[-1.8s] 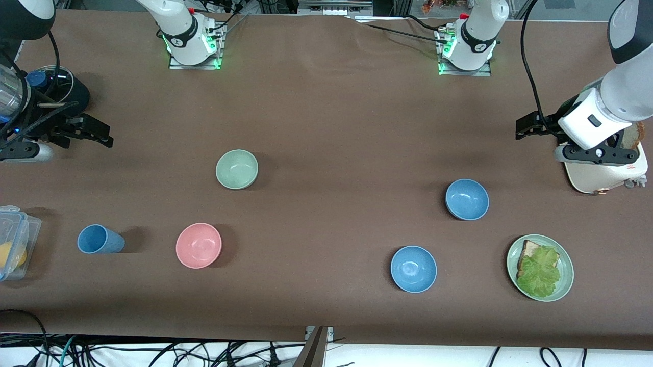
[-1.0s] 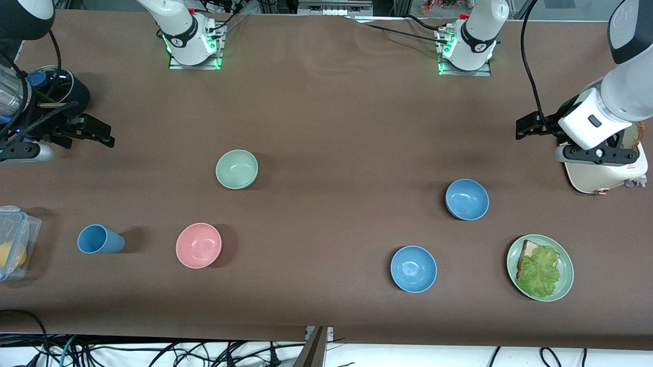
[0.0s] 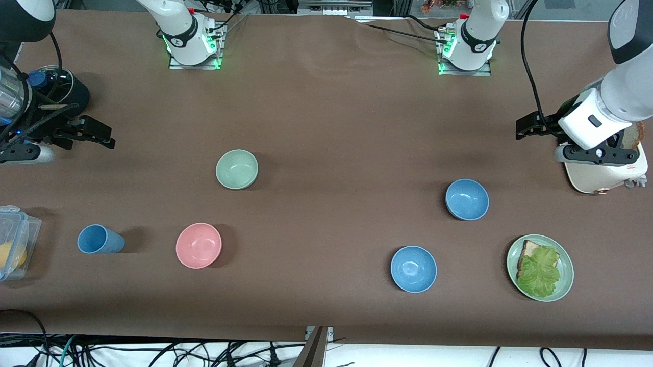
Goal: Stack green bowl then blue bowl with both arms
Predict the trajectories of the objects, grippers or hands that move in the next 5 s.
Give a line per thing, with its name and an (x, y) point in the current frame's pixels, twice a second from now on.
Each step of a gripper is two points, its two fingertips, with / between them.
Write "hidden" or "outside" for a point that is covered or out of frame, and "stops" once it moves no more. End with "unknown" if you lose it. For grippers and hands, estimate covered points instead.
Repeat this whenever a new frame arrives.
green bowl: (237, 169) (237, 169) (237, 169) (237, 169) (237, 169) (237, 169) (237, 169) (240, 169) (266, 172) (327, 173) (347, 174)
robot's left gripper: (518, 135)/(556, 139) (518, 135)/(556, 139) (518, 135)/(556, 139) (517, 136)/(556, 139) (517, 135)/(555, 139) (517, 135)/(556, 139) (517, 134)/(555, 138) (517, 134)/(555, 137) (518, 134)/(556, 138) (532, 135)/(570, 138) (533, 135)/(571, 138)
robot's right gripper: (73, 146)/(112, 145) (73, 146)/(112, 145) (87, 152)/(124, 150) (128, 165)/(161, 161) (195, 173)/(222, 170) (197, 167)/(224, 165) (205, 172)/(228, 170) (219, 171)/(222, 171) (242, 175)/(243, 175) (307, 176)/(308, 176) (334, 177)/(335, 177)

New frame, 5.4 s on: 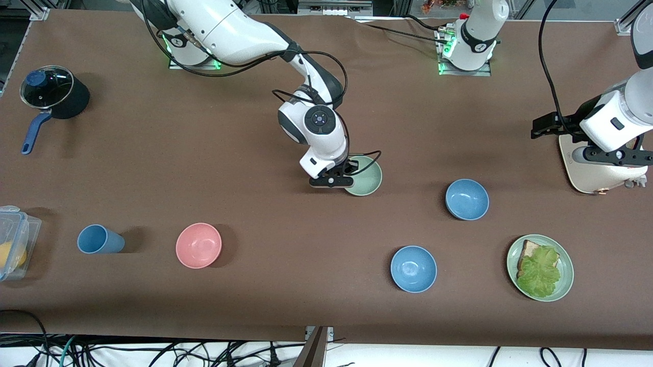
blue bowl: (467, 200) (467, 200) (467, 200) (467, 200) (467, 200) (467, 200) (467, 200) (468, 198) (468, 195) (454, 191) (410, 180)
robot's left gripper: (533, 135)/(571, 138) (531, 134)/(569, 138) (531, 134)/(569, 138) (530, 135)/(567, 139) (525, 140)/(561, 144) (505, 180)/(537, 183) (481, 192)/(508, 197) (473, 192)/(493, 195) (481, 196)/(483, 196) (472, 196)/(473, 196) (413, 183)/(414, 183)
robot's right gripper: (340, 175)/(342, 175) (322, 183)/(342, 184) (236, 197)/(268, 201) (143, 167)/(178, 168) (104, 144)/(140, 144) (80, 138)/(119, 138) (76, 138)/(115, 139) (54, 139)/(94, 141) (62, 142)/(101, 143) stops

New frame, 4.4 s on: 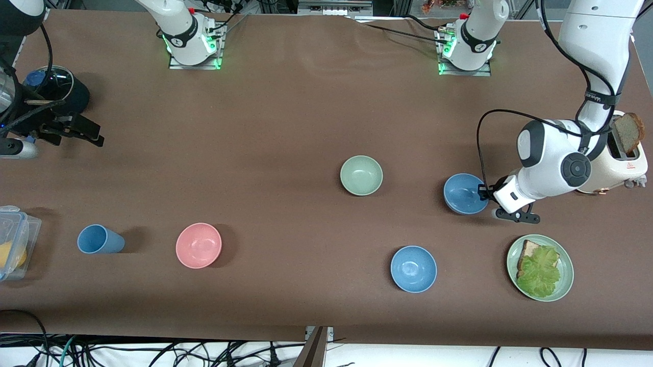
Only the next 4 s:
blue bowl: (466, 194) (422, 183) (378, 173) (362, 172) stops
robot's left gripper: (480, 197)/(481, 197) (430, 188)/(432, 188) (380, 168)/(382, 169) (377, 174)/(380, 174) (369, 174)/(391, 175) (415, 165)/(448, 168) (497, 147)/(536, 151) (524, 143)/(563, 145) (527, 135)/(566, 137)
robot's right gripper: (62, 142)/(101, 143) (61, 142)/(100, 143) (60, 142)/(99, 143) (60, 142)/(99, 143) (60, 142)/(99, 143) (64, 142)/(103, 143) (70, 140)/(107, 145) (81, 133)/(118, 135) (76, 136)/(114, 136)

